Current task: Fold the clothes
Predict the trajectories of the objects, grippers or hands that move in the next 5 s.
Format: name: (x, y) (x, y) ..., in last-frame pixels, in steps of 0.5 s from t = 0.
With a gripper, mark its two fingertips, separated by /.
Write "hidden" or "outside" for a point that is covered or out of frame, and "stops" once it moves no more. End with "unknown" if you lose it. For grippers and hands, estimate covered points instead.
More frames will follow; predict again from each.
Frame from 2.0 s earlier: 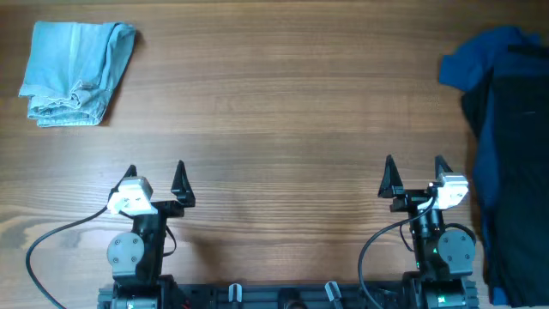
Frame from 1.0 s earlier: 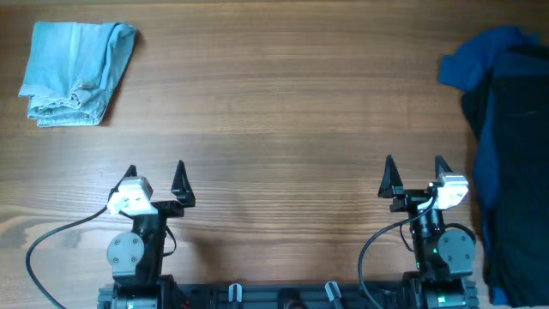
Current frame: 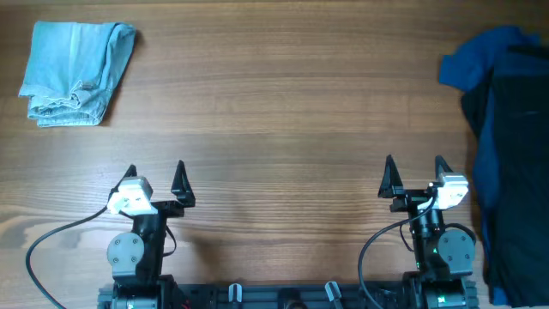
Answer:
black shorts: (525, 182) (525, 182) (525, 182) (525, 182) (525, 182) (525, 182) (525, 182) (449, 154) (373, 125) (324, 117) (324, 117)
robot's right gripper: (391, 157)/(436, 156) (394, 157)/(438, 157) (424, 101)/(481, 104) (477, 49)/(528, 56) (503, 88)/(532, 98) (496, 86)/(525, 96) (503, 94)/(504, 95) (483, 57)/(483, 57) (273, 62)/(273, 62) (217, 95)/(248, 71) (371, 57)/(407, 45)

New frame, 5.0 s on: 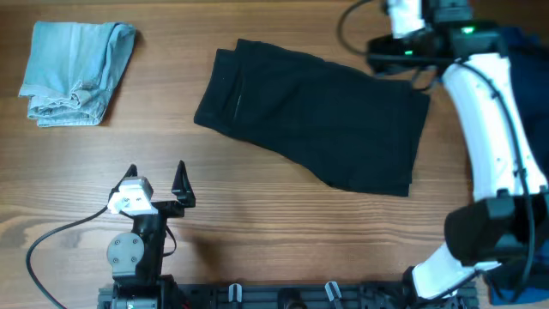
black shorts: (324, 117) (324, 117) (324, 117) (324, 117) (324, 117) (324, 117) (319, 121) (313, 128) (307, 145) (305, 153) (305, 155)
robot's right gripper: (371, 57)/(407, 45) (399, 82)/(429, 75) (394, 79)/(413, 74) (391, 81)/(410, 78) (394, 83)/(394, 83) (387, 85)/(387, 85) (317, 147)/(317, 147) (302, 223)/(303, 223) (313, 258)/(313, 258) (299, 256)/(320, 242) (325, 175)/(363, 169)

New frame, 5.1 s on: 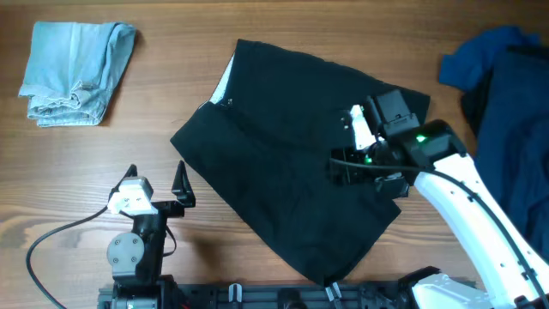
robot's left gripper: (135, 166)/(180, 163) (146, 164)/(190, 166) (140, 159)/(187, 159) (207, 141)/(236, 151) (210, 148)/(211, 149) (197, 151)/(200, 151) (202, 151)/(205, 151) (188, 177)/(192, 175) (198, 196)/(199, 195) (213, 88)/(226, 86) (248, 90)/(248, 90)
robot's right gripper: (328, 173)/(367, 167) (329, 165)/(370, 159) (327, 159)/(368, 153) (331, 148)/(372, 143) (338, 140)/(375, 136) (338, 139)/(375, 135) (338, 139)/(375, 134) (337, 138)/(375, 132) (332, 133)/(367, 128) (382, 126)/(408, 133) (404, 131)/(404, 131)

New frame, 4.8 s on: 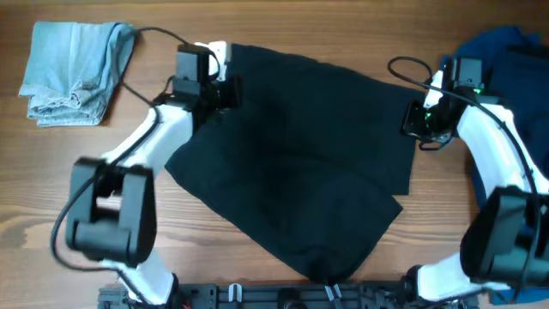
black shorts: (297, 160) (297, 160) (287, 151) (277, 141) stops
robot's left gripper: (243, 85)/(243, 85) (244, 96)/(244, 96) (227, 84)/(227, 84) (197, 79)/(197, 79) (169, 79)/(172, 78) (146, 118)/(168, 107) (148, 133)/(178, 117) (146, 130)/(179, 114) (139, 132)/(175, 114) (123, 138)/(158, 116) (132, 150)/(151, 136)
robot's right gripper: (407, 129)/(408, 129) (404, 141)/(404, 141) (399, 109)/(399, 109) (376, 88)/(384, 90) (388, 106)/(404, 112) (333, 212)/(356, 217) (313, 266)/(344, 267) (305, 262)/(337, 271) (331, 259)/(335, 260) (322, 248)/(342, 250) (328, 245)/(329, 245)

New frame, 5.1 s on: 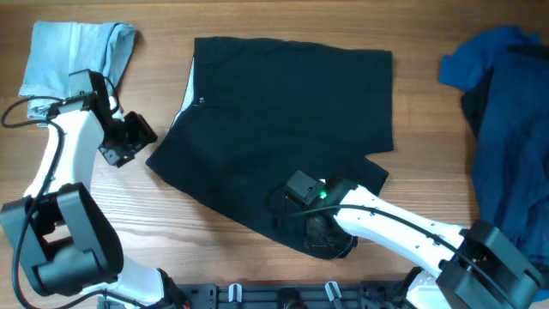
black shorts: (275, 139) (275, 139) (277, 138) (279, 134) (282, 125) (285, 119) (287, 115) (287, 115) (288, 114) (289, 111) (289, 100)
robot's left gripper: (135, 155)/(155, 140) (147, 166)/(165, 152) (160, 166)/(160, 166) (162, 157)/(162, 157) (157, 113)/(157, 113) (183, 74)/(183, 74) (181, 84)/(181, 84) (179, 84)/(180, 84) stops
robot's right gripper: (328, 245)/(328, 245) (327, 244)/(328, 244) (327, 244)/(327, 244) (320, 218)/(320, 218) (356, 153)/(356, 153) (380, 115)/(380, 115) (353, 131)/(365, 125) (316, 170)/(328, 143) (316, 170)/(320, 157) (325, 161)/(325, 160) (344, 92)/(344, 92)

